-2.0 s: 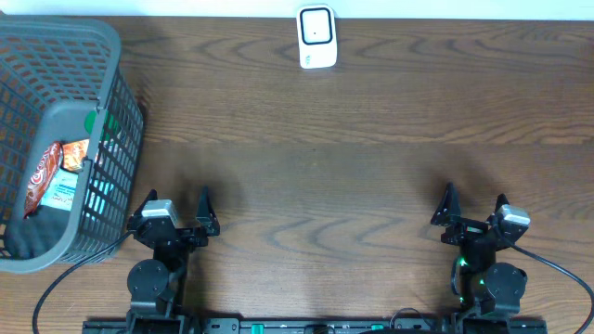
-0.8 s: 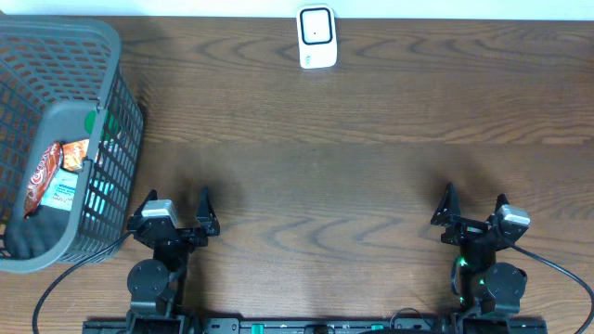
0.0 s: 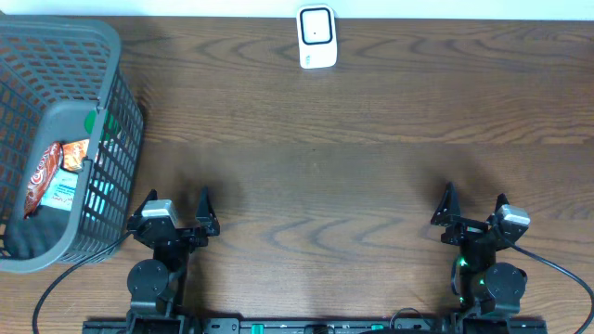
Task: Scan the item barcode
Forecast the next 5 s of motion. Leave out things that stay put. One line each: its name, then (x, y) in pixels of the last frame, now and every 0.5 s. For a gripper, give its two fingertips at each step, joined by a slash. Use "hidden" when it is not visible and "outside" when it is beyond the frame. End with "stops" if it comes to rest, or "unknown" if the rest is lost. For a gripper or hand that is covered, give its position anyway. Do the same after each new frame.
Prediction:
robot's left gripper: (155, 192)/(202, 188) (155, 192)/(202, 188) (155, 192)/(202, 188) (156, 192)/(203, 188) (164, 196)/(212, 196) (190, 192)/(235, 194) (170, 149)/(222, 145) (52, 137)/(100, 98) (5, 169)/(39, 119) (33, 156)/(61, 113) (43, 147)/(71, 108)

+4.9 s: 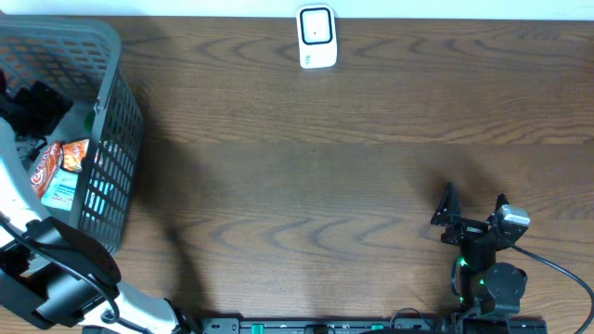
robot's left gripper: (41, 149)/(68, 108) (43, 150)/(74, 112) (43, 153)/(74, 115) (43, 153)/(74, 115) (42, 153)/(74, 116) (52, 161)/(83, 127) (52, 161)/(83, 127) (53, 162)/(85, 127) (59, 149)/(90, 114) (72, 136)/(102, 104) (98, 145)/(121, 123)

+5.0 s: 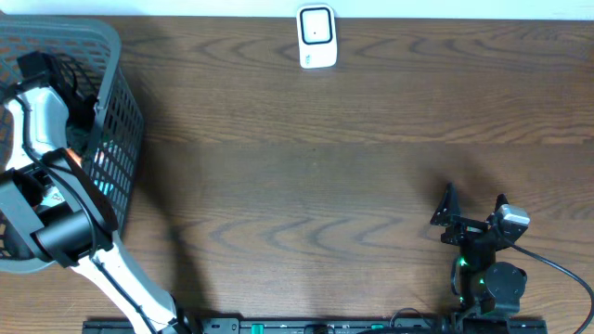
green-lidded jar: (102, 127) (98, 128) (61, 121) hidden (269, 122) (273, 137) (277, 152) stops
robot's left gripper: (98, 145)/(121, 123) (96, 149)/(115, 131) (33, 113)/(57, 88) (144, 65)/(178, 52) (257, 119)/(288, 119) (268, 146)/(289, 130) (267, 172)/(281, 144) (219, 104)/(260, 68) (6, 169)/(21, 111) (40, 214)/(46, 165) (52, 220)/(58, 174)

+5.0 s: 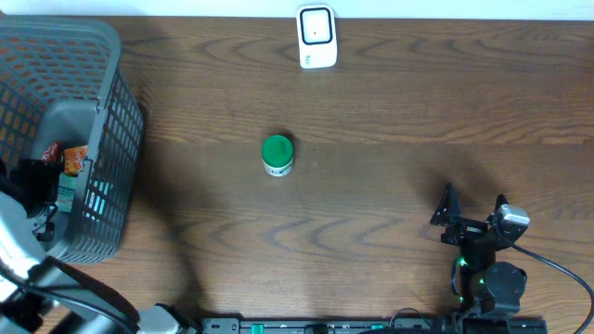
teal wipes packet: (74, 193) (74, 193) (68, 188) (34, 161) (84, 85) (290, 117) (339, 149) (341, 173) stops
robot's left gripper: (52, 220)/(58, 174) (70, 230)/(77, 188) (72, 201)/(73, 198) (40, 180)/(41, 177) (44, 73)/(46, 70) (317, 107)/(320, 107) (344, 165)/(348, 166) (310, 78)/(361, 93) (40, 113)/(82, 72) (13, 151)/(40, 106) (25, 149)/(72, 133)

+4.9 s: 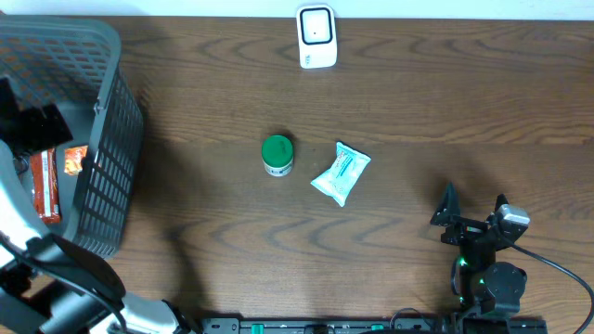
small orange pack: (79, 159) (79, 159) (79, 159) (79, 159) (79, 159) (114, 123) (172, 64) (358, 83) hidden (389, 158) (389, 158)
robot's left gripper: (20, 147)/(67, 128) (51, 155)/(94, 146) (63, 158)/(104, 150) (72, 166)/(111, 158) (78, 166)/(106, 160) (28, 120)/(63, 110) (84, 36)/(126, 40) (346, 80)/(375, 102) (377, 140)/(401, 159) (364, 83)/(400, 117) (48, 64)/(123, 48)

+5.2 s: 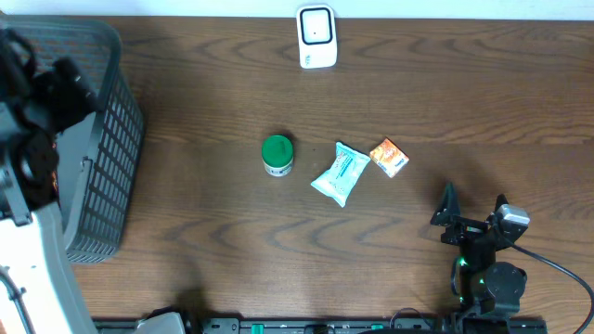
red snack bar: (45, 184) (45, 184) (45, 184) (45, 184) (45, 184) (48, 183) (51, 182) (30, 154) (167, 103) (233, 145) (248, 165)
robot's left gripper: (5, 116)/(69, 84) outside/(48, 147) (14, 186)/(64, 168) (17, 194)/(64, 177) (30, 201)/(74, 182) (44, 187)/(67, 177) (56, 187)/(58, 186) (23, 117)/(25, 115) (174, 80)/(176, 80) (238, 146)/(239, 146) (235, 160)/(271, 161)

